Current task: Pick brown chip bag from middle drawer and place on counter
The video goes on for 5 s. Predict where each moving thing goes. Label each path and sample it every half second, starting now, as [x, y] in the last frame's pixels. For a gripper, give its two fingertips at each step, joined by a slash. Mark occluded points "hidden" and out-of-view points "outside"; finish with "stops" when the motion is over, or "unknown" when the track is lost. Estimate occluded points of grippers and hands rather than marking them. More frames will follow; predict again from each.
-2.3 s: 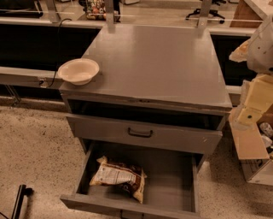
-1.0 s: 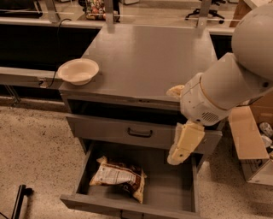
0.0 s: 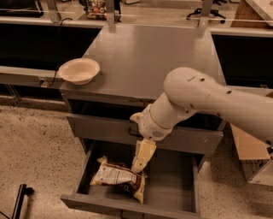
robot gripper: [130, 118]/[135, 171] [130, 115]/[132, 167] [129, 118]/[130, 169] [125, 126]/[127, 172] [121, 135]/[124, 175] [117, 136]/[120, 174] [113, 131]/[117, 174] [112, 134]/[118, 178] [118, 144]/[123, 183] [124, 152]/[127, 189] [126, 163]/[128, 190]

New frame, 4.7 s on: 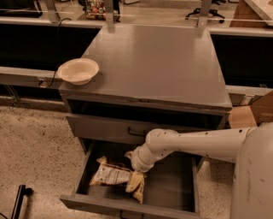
brown chip bag: [120, 177] [120, 178] [116, 182] [111, 183] [102, 180] [106, 160] [120, 130] [133, 91] [131, 76] [129, 61] [137, 60]
robot gripper: [125, 155]/[128, 191] [125, 168]/[127, 188] [122, 174]/[123, 182] [117, 173]/[119, 176] [111, 166]/[113, 171] [119, 145]/[121, 150] [133, 111]/[135, 117] [143, 74]/[145, 79] [141, 61]/[142, 66] [138, 48]/[140, 53] [146, 50]/[147, 54]

